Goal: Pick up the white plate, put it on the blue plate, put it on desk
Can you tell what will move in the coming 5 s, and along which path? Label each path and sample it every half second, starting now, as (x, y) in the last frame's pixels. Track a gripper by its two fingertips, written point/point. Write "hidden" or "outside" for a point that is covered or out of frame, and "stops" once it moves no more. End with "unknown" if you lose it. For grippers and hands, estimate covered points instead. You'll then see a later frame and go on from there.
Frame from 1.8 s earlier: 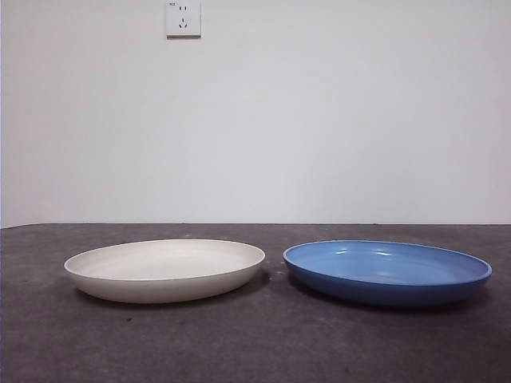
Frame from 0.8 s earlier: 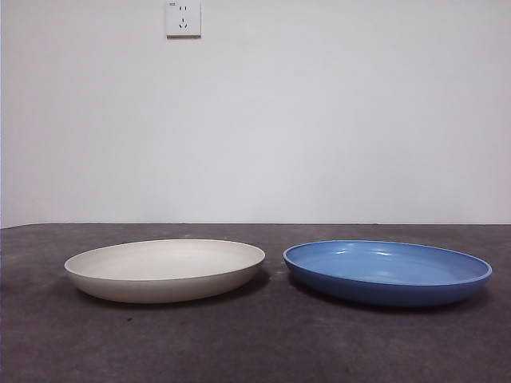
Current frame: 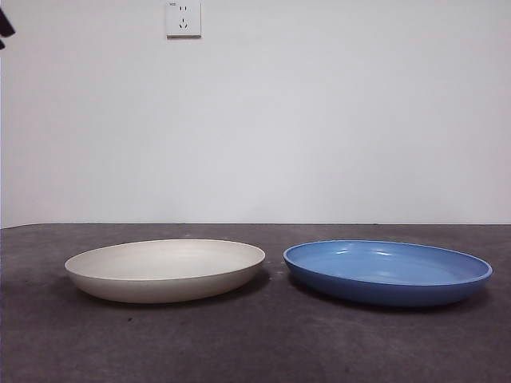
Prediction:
white plate: (164, 271) (164, 271) (164, 271) (164, 271) (164, 271) (164, 271) (171, 271) (176, 253) (209, 200) (289, 157) (351, 194)
left gripper: (2, 46)/(12, 33) (36, 3)/(69, 0) (46, 85)/(95, 68) (51, 177)/(110, 154) (68, 241)/(127, 223) (71, 270)/(125, 256) (90, 267)/(106, 263) (97, 242)/(105, 240) (128, 194)/(135, 192) (204, 162)/(210, 160) (261, 194)/(266, 192)

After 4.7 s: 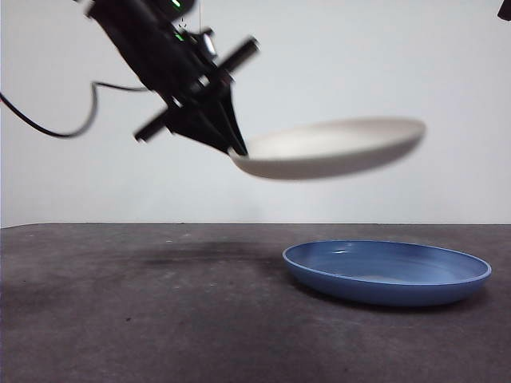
white plate: (327, 148) (366, 224) (377, 248) (382, 260) stops
left gripper: (240, 157)/(246, 155) (273, 217)/(279, 215) (276, 234)/(295, 226) (273, 243)/(306, 230) (246, 201)/(286, 183) (194, 106)/(233, 84) (127, 99)/(164, 49) (112, 83)/(147, 21) (113, 79)/(146, 15) stops
right gripper: (501, 18)/(509, 57) (501, 18)/(509, 57) (501, 18)/(509, 57) (501, 18)/(509, 57) (501, 19)/(509, 57) (505, 25)/(509, 63) (507, 29)/(509, 66) (509, 37)/(509, 73) (481, 130)/(509, 154) (461, 219)/(507, 234) (458, 263)/(492, 271)

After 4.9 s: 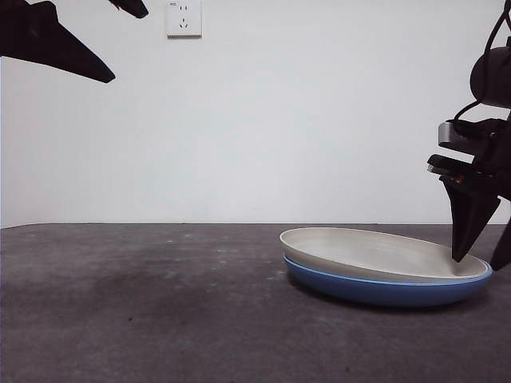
white plate: (382, 260) (382, 260) (382, 259) (374, 227) (333, 197) (285, 212) (266, 242) (266, 253) stops
blue plate: (387, 273) (387, 273) (387, 273) (379, 241) (338, 213) (289, 229) (270, 258) (270, 267) stops
right gripper: (457, 261)/(494, 270) (462, 273)/(481, 275) (460, 269)/(471, 271) (451, 224)/(460, 225) (410, 196)/(418, 197) (361, 212)/(368, 214) (342, 244)/(349, 246) (337, 251)/(354, 256) (337, 222)/(374, 236) (373, 128)/(411, 149) (410, 42)/(448, 69)

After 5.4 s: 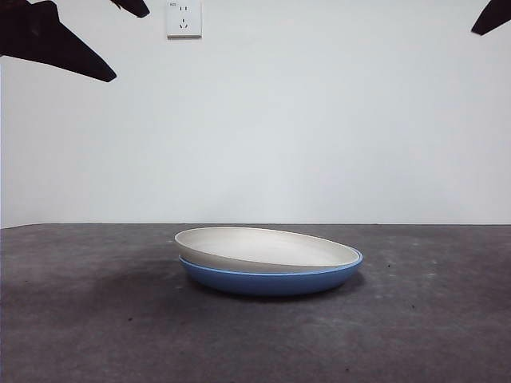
left gripper: (113, 78)/(147, 14) (113, 78)/(147, 14) (114, 77)/(146, 16) (123, 58)/(135, 38) (128, 52)/(133, 43) outside outside outside outside outside outside
right gripper: (439, 0)/(475, 33) (448, 18)/(483, 60) (440, 44)/(473, 84) (430, 49)/(441, 61) (407, 37)/(415, 44) (399, 31)/(406, 39) stops

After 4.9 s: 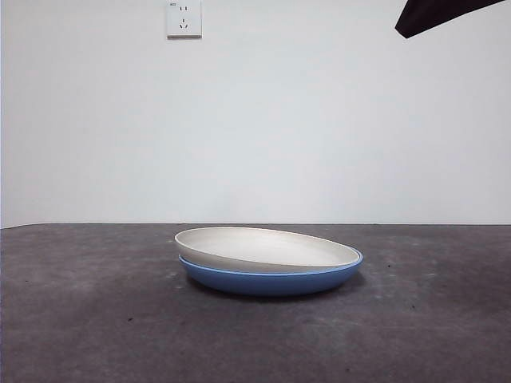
right gripper: (397, 30)/(404, 37) (398, 29)/(405, 36) (431, 0)/(439, 0) outside outside outside outside outside outside outside outside

